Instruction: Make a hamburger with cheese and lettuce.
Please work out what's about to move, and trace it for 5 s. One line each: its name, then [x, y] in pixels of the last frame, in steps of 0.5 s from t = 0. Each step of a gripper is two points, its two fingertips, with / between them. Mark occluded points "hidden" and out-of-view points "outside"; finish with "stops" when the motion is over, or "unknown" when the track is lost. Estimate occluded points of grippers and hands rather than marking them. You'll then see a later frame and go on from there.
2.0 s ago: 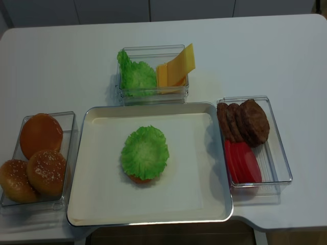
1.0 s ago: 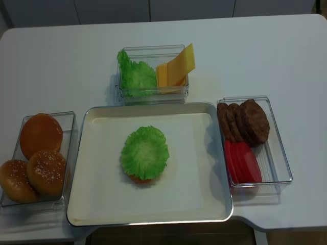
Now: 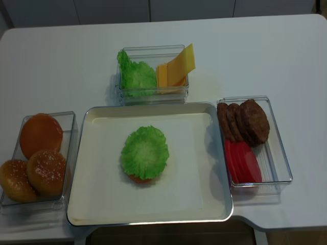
red tomato slice: [231, 162] [231, 162] [231, 162] [231, 162] [231, 162] [231, 162] [231, 162] [232, 162] [234, 162] [235, 158] [230, 143]
black robot gripper: outside outside [325, 156]/[326, 153] [276, 120]/[297, 115] [230, 139]/[250, 133] [218, 159]/[236, 152] [220, 161]/[236, 155] [225, 159]/[232, 156] [228, 158]/[232, 156] [231, 151]/[235, 149] [234, 131]/[238, 129]

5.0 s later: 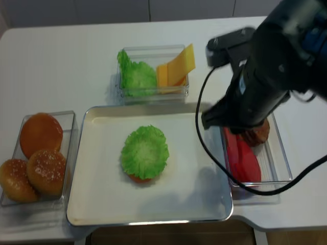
red tomato slice: [231, 145] [216, 116] [178, 120] [155, 127] [152, 139] [152, 141] [152, 141] [153, 140] [153, 140] [149, 144] [143, 154]
black robot gripper: [235, 133]/[240, 131] [218, 109]/[223, 106] [171, 117]/[176, 114] [143, 127]/[147, 123] [140, 139]/[144, 135] [139, 141]/[143, 138] [139, 141]/[143, 138] [139, 142]/[144, 138] [139, 142]/[144, 138] [133, 149]/[149, 135] [126, 160]/[152, 133]

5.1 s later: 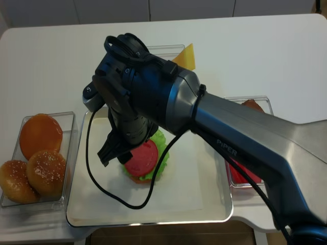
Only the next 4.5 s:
black robot gripper: [124, 162]/[153, 133] [141, 133]/[172, 105] [209, 83]/[242, 65] [281, 92]/[310, 86] outside outside outside outside outside outside

